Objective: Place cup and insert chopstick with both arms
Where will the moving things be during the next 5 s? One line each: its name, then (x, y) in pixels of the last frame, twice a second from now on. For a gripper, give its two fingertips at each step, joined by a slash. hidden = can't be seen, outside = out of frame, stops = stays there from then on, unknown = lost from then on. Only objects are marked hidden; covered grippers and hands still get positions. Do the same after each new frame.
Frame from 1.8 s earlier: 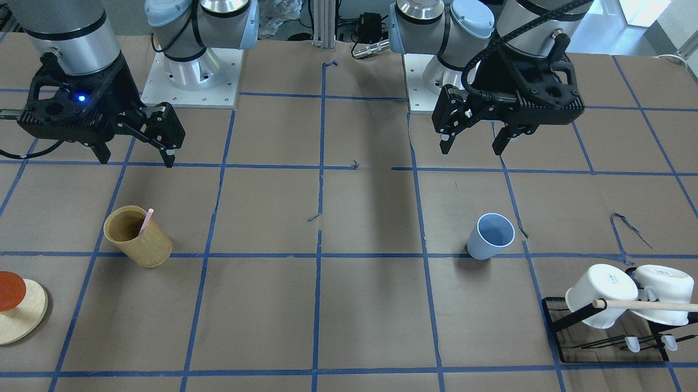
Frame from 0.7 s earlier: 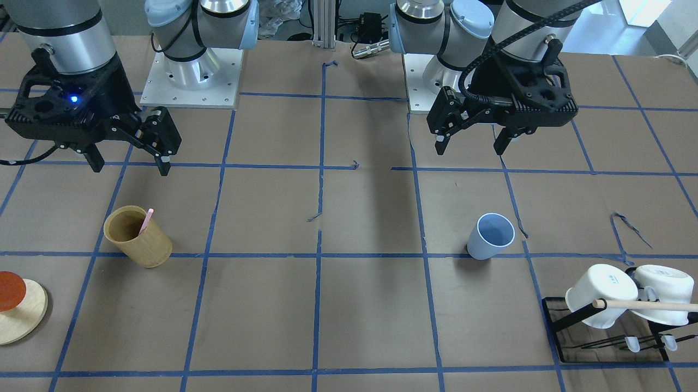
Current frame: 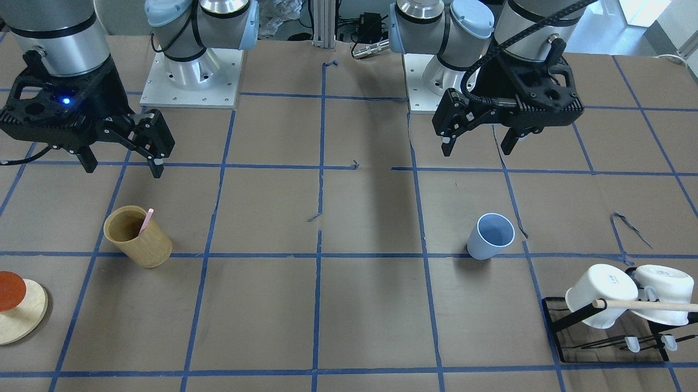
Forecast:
light blue cup: (491, 236) (491, 236) (491, 236) (491, 236) (491, 236) (489, 234) (464, 230) (412, 225) (351, 229) (336, 234) (331, 240)
pink chopstick: (142, 232) (142, 232) (142, 232) (142, 232) (142, 232) (142, 232) (142, 232) hidden (137, 235) (136, 219) (133, 199)
robot's left gripper: (501, 152)/(447, 154) (503, 159)/(450, 160) (557, 178)/(507, 177) (558, 207)/(515, 205) (532, 219)/(496, 218) (514, 223)/(495, 222) (502, 225)/(500, 225) (433, 216)/(431, 217) (363, 216)/(361, 216) (346, 225)/(344, 226) (340, 224)/(331, 226)
robot's right gripper: (153, 177)/(92, 170) (122, 186)/(65, 174) (120, 203)/(79, 180) (121, 224)/(104, 194) (135, 232)/(125, 197) (150, 233)/(142, 196) (162, 230)/(155, 194) (167, 224)/(164, 205) (165, 215)/(164, 213) (164, 202)/(164, 200) (159, 178)/(159, 176)

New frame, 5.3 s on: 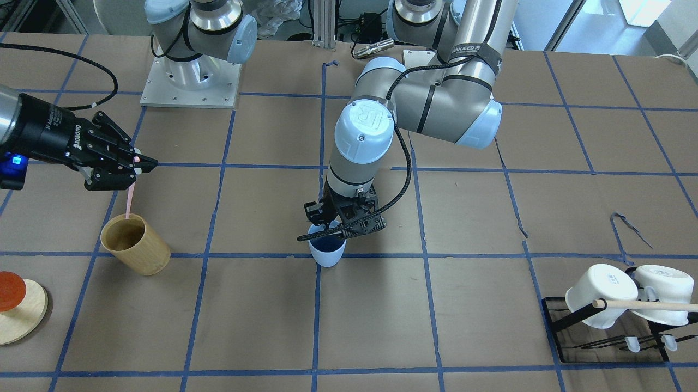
pink chopstick: (132, 188) (163, 176) (195, 163) (252, 179) (311, 196) (341, 200) (344, 204) (343, 212) (343, 218) stops
robot's left gripper: (344, 221)/(324, 225) (388, 209)/(349, 212) (479, 201)/(434, 197) (496, 195)/(445, 190) stops
robot's right gripper: (157, 165)/(157, 163) (166, 144)/(166, 142) (221, 139)/(221, 137) (304, 164)/(304, 162) (364, 179)/(363, 176) (373, 178)/(373, 176) (372, 180)/(371, 178) (370, 187)/(367, 175) (359, 203)/(349, 160) (317, 211)/(309, 167) (263, 188)/(235, 155)

